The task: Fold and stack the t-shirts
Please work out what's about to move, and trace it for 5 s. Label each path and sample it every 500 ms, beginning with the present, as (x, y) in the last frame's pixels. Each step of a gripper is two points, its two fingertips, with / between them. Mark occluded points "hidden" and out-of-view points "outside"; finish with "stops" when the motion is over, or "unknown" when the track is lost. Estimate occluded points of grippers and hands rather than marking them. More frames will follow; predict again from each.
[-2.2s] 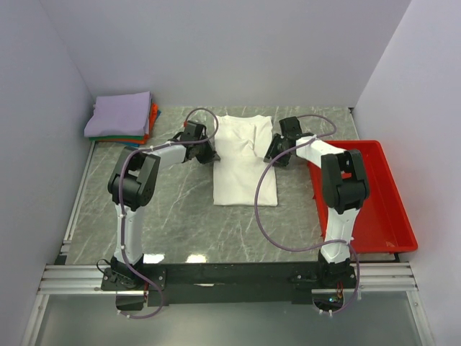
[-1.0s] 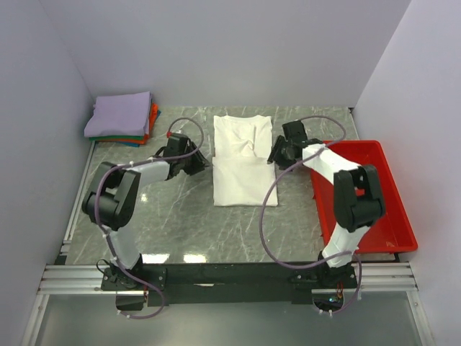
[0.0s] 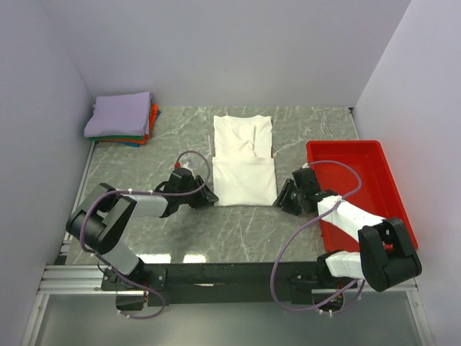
white t-shirt with red Coca-Cola print: (244, 161) (244, 162) (237, 182) (236, 191) (236, 192) (236, 195) (237, 199) (241, 190) (241, 181) (242, 172) (238, 163)
robot's left gripper: (213, 201)/(217, 199) (219, 202)/(219, 202) (205, 221)/(205, 221) (194, 235)/(198, 233) (197, 240)/(202, 237) (205, 240)/(205, 240) (203, 248)/(203, 248) (208, 223)/(208, 223) (208, 184)/(208, 184) (212, 153)/(212, 153) (206, 144)/(206, 144)
robot's right gripper: (274, 204)/(282, 208) (274, 204)/(275, 204) (267, 224)/(267, 224) (262, 241)/(268, 243) (264, 242)/(269, 244) (265, 243)/(265, 243) (272, 245)/(272, 245) (279, 222)/(279, 222) (280, 185)/(280, 185) (275, 152)/(275, 152) (262, 135)/(262, 135)

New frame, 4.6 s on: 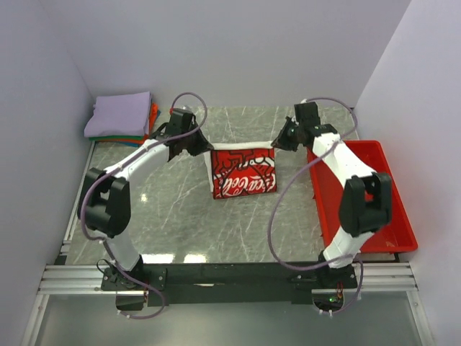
white t-shirt with red Coca-Cola print: (242, 170) (237, 162) (229, 155) (217, 153) (217, 153) (218, 154) (219, 158) (220, 160) (220, 161) (225, 182) (225, 200)
robot's left gripper: (212, 148)/(212, 148) (205, 144)/(205, 144) (195, 144)/(195, 144) (180, 152)/(187, 143) (181, 152)/(192, 142) (189, 171)/(201, 162) (200, 177)/(202, 176) (199, 179)/(200, 178) (200, 179)/(200, 179) (199, 195)/(200, 195) (191, 209)/(197, 206)
robot's right gripper: (273, 145)/(273, 145) (260, 134)/(260, 134) (251, 122)/(256, 125) (251, 132)/(259, 136) (242, 147)/(252, 149) (245, 163)/(253, 165) (251, 178)/(259, 180) (246, 156)/(256, 158) (248, 165)/(250, 165) (257, 196)/(257, 196) (259, 213)/(266, 215)

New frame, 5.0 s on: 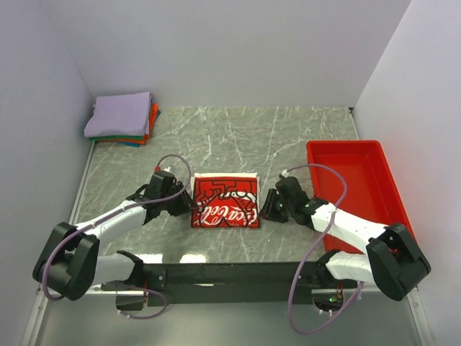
white t-shirt with red Coca-Cola print: (225, 200) (225, 200) (225, 200) (225, 200) (225, 200) (226, 200) (227, 198) (224, 192) (196, 156) (170, 133) (154, 111)
robot's left gripper: (192, 209)/(197, 206) (193, 184)/(199, 180) (195, 177)/(198, 175) (196, 177)/(196, 176) (191, 173)/(197, 170) (183, 192)/(197, 185) (194, 191)/(204, 185) (204, 180)/(204, 180) (179, 134)/(179, 134) (153, 106)/(153, 106) (144, 86)/(144, 86)
robot's right gripper: (259, 214)/(265, 216) (253, 178)/(260, 180) (257, 170)/(257, 170) (259, 168)/(264, 170) (250, 179)/(254, 180) (250, 176)/(253, 177) (250, 176)/(253, 176) (249, 170)/(257, 172) (257, 166)/(267, 168) (259, 171)/(268, 173) (256, 176)/(265, 178)

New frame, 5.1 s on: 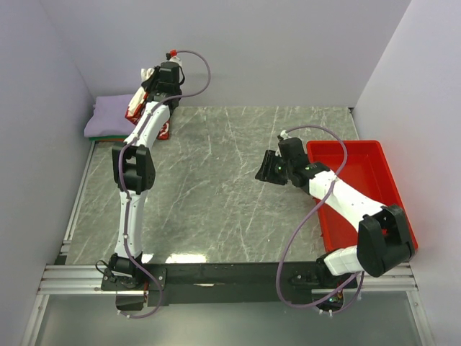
white t-shirt with red Coca-Cola print: (151, 106) (147, 102) (139, 95) (135, 97) (133, 97) (129, 98) (124, 110) (121, 112) stops
robot's left gripper: (145, 85)/(145, 85) (143, 78)/(143, 78) (136, 70)/(136, 70) (131, 73)/(131, 73) (127, 73)/(127, 73) (123, 73)/(123, 73) (109, 82)/(110, 83) (89, 100)/(112, 96) (115, 98)/(136, 84) (202, 172)/(225, 168) (218, 198)/(242, 197)
robot's right gripper: (256, 177)/(265, 178) (256, 177)/(265, 179) (257, 177)/(265, 178) (256, 177)/(265, 179) (257, 177)/(265, 179) (256, 179)/(265, 180) (255, 185)/(264, 187) (254, 185)/(263, 187) (255, 172)/(266, 174) (266, 167)/(277, 169) (281, 179)/(292, 181)

